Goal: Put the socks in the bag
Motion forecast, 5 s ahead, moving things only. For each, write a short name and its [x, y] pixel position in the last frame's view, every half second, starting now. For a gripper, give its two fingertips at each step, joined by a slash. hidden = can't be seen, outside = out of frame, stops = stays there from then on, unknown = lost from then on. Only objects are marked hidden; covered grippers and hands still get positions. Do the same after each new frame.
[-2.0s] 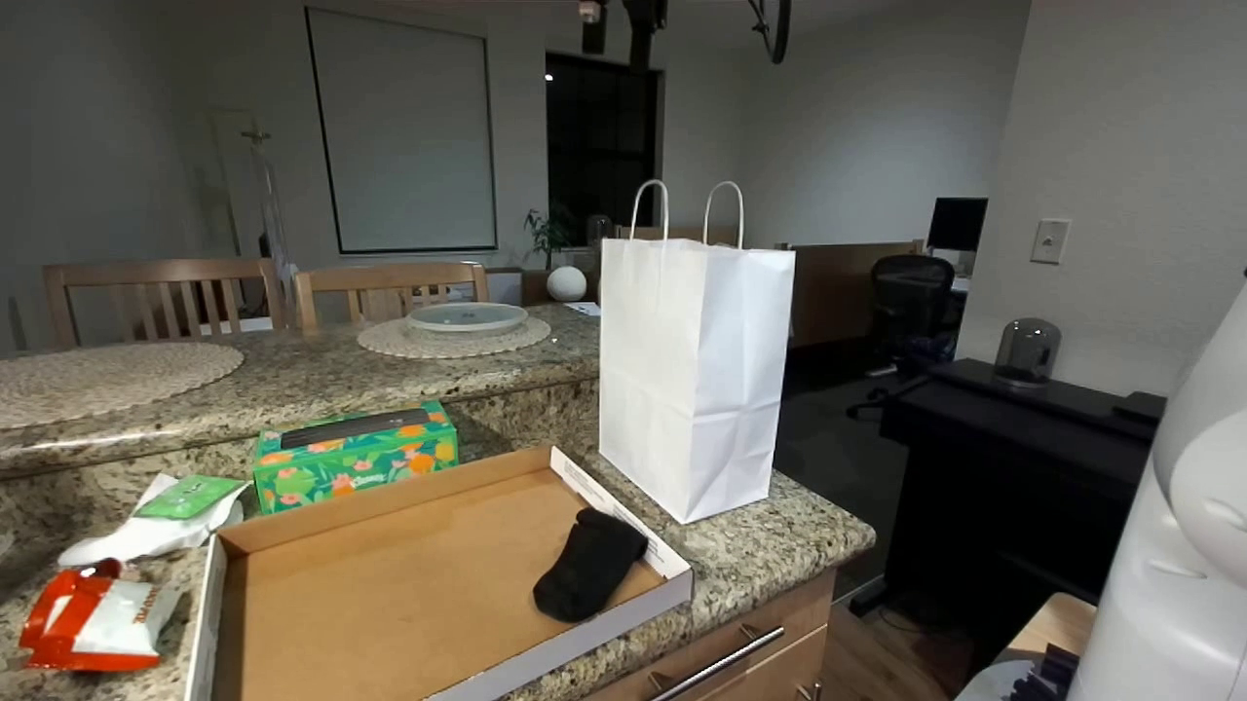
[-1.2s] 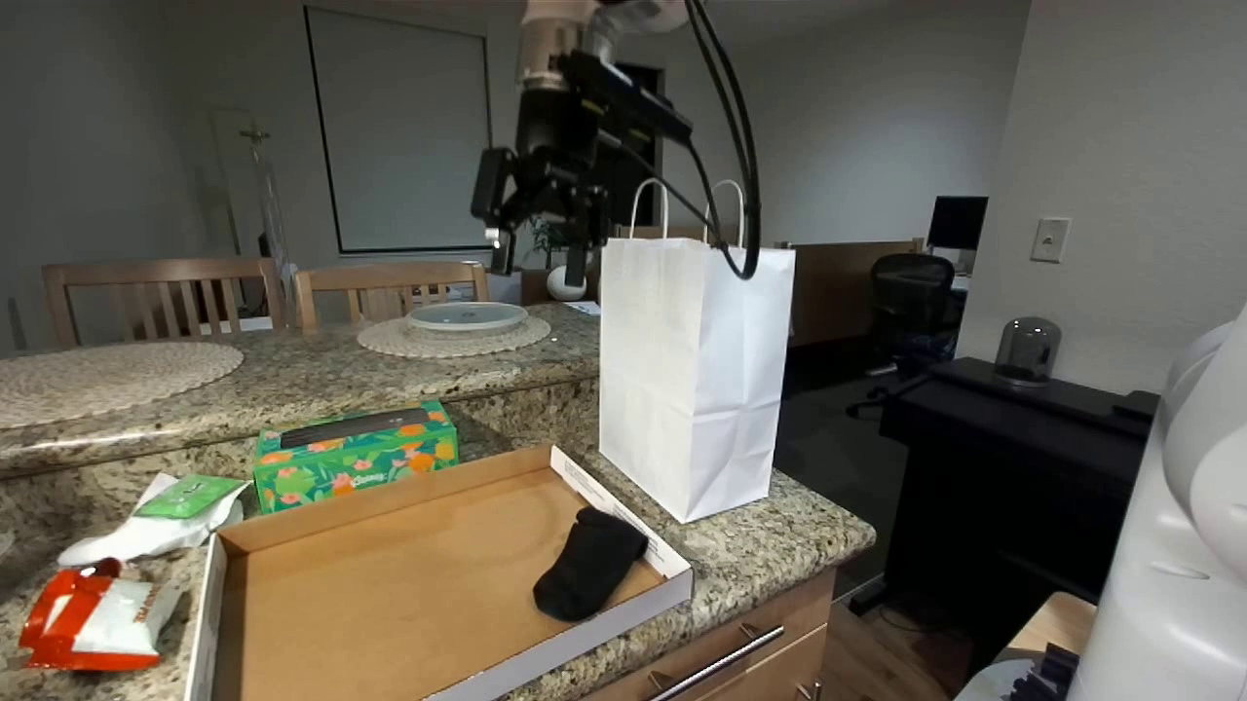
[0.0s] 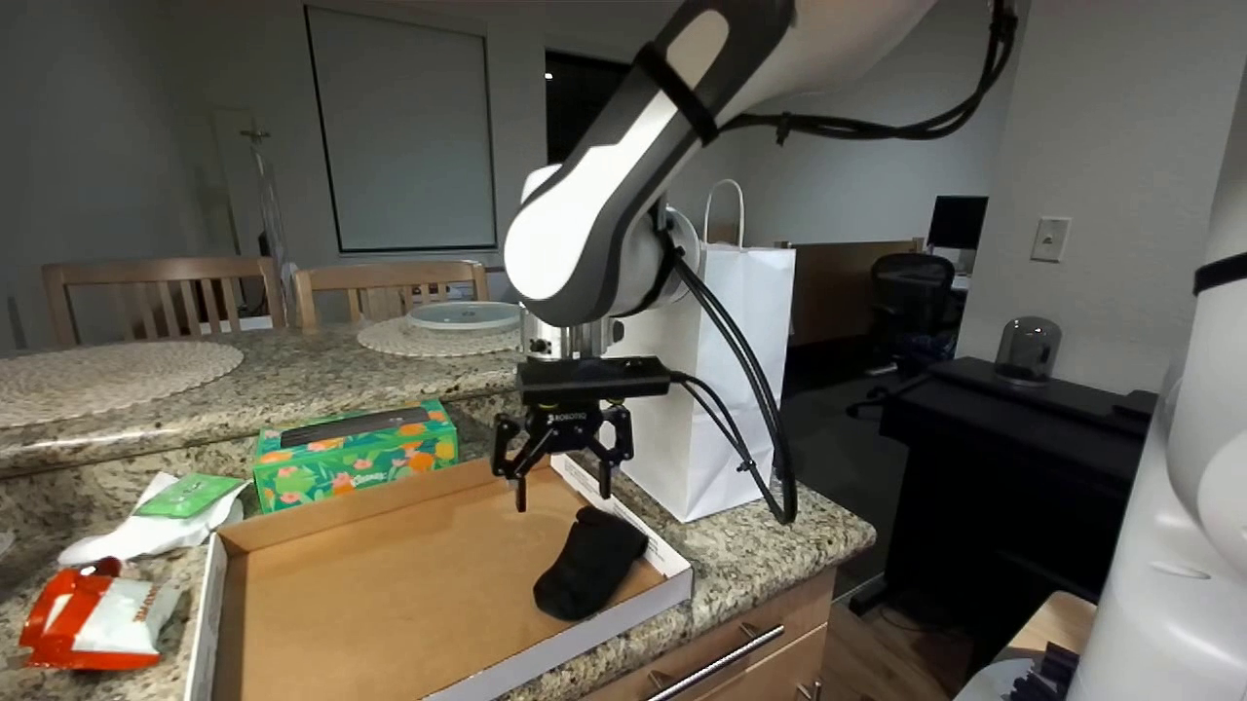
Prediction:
black socks: [590, 565] [588, 567] [586, 570] [581, 562] [575, 549] [553, 454] [542, 271] [571, 166] [621, 125] [670, 84] [687, 135]
gripper: [601, 497]/[525, 509] [621, 537]/[544, 557] [612, 565]/[564, 579] [596, 572]/[587, 575] [587, 561]/[583, 562] [552, 442]/[548, 442] [535, 258]/[530, 258] [578, 68]/[574, 67] [641, 28]/[637, 26] [676, 39]/[672, 37] [694, 47]/[660, 28]

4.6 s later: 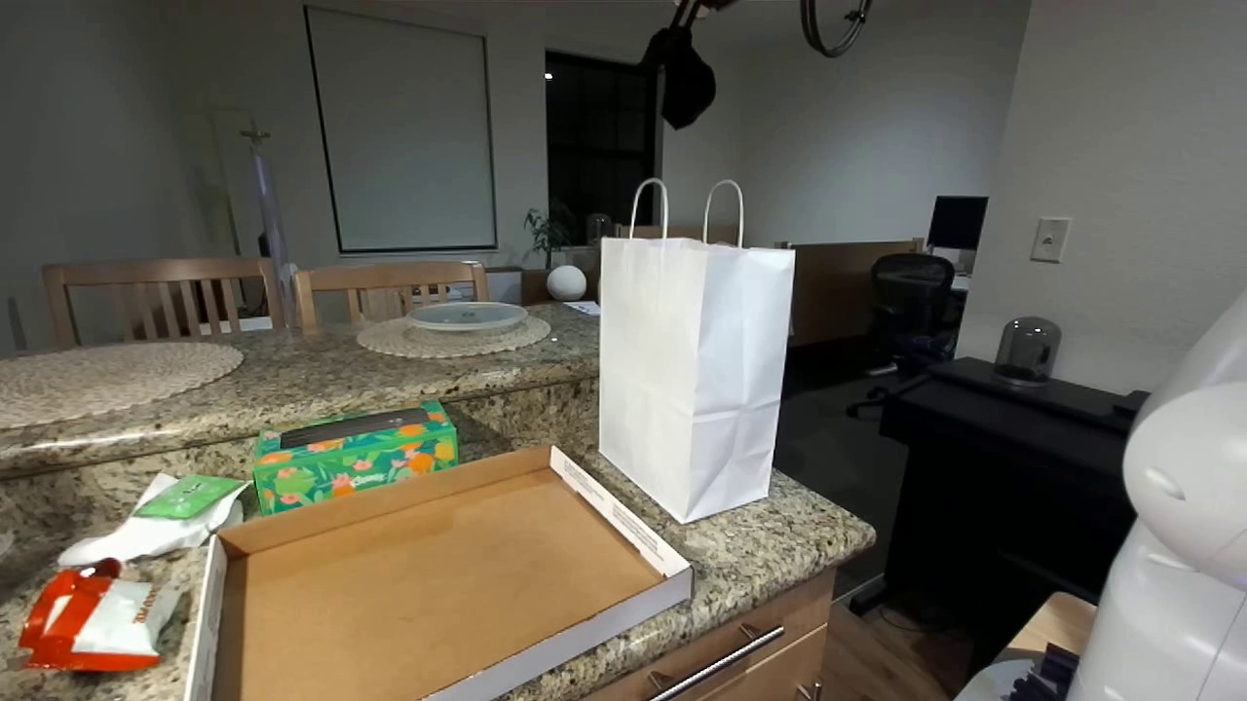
black socks: [680, 76] [688, 150] [696, 224] stops
gripper: [680, 41]/[673, 37] [696, 50]/[656, 27] [707, 60]/[639, 25] [710, 112]/[630, 93] [744, 169]/[667, 179] [749, 188]/[675, 203] [751, 201]/[683, 226] [756, 195]/[690, 230] [762, 200]/[700, 245] [761, 201]/[704, 246] [749, 207]/[692, 247]

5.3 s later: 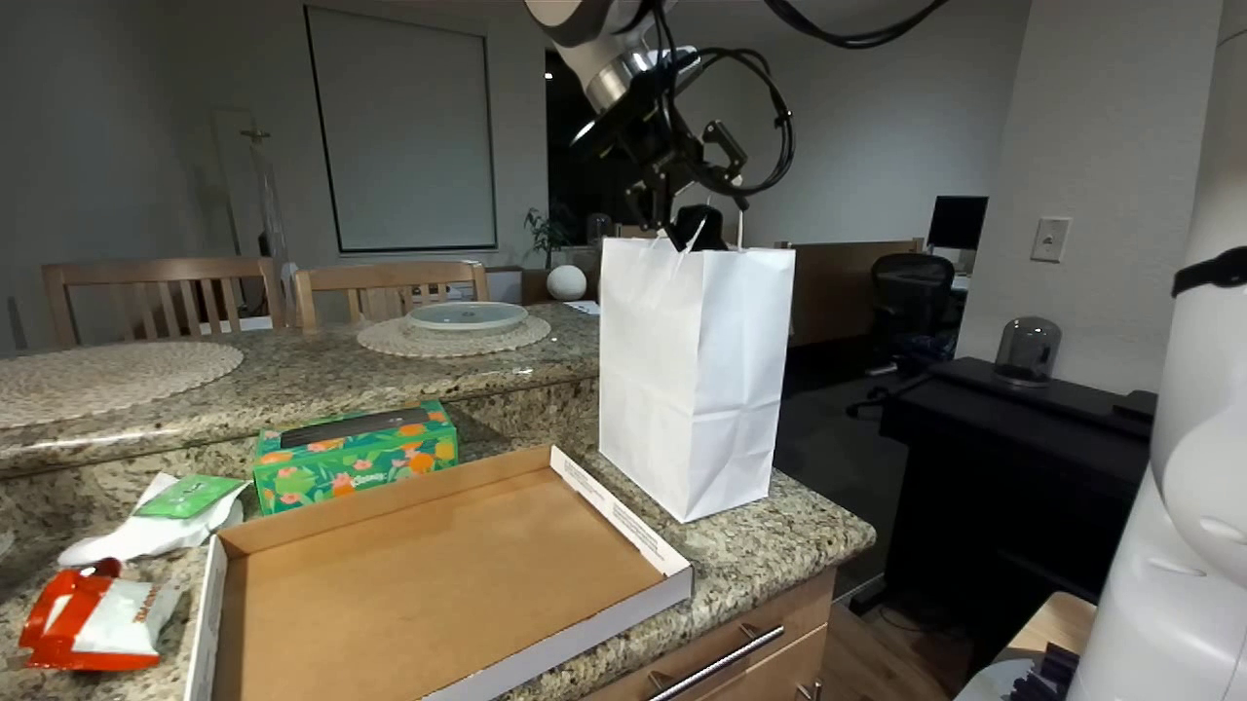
gripper: [743, 211]/[687, 248] [742, 213]/[687, 249] [740, 206]/[688, 242] [739, 197]/[689, 230] [744, 188]/[694, 219] [748, 177]/[698, 206] [734, 169]/[681, 194] [700, 165]/[637, 182] [674, 133]/[597, 148] [595, 161]/[509, 173] [535, 255]/[454, 272]

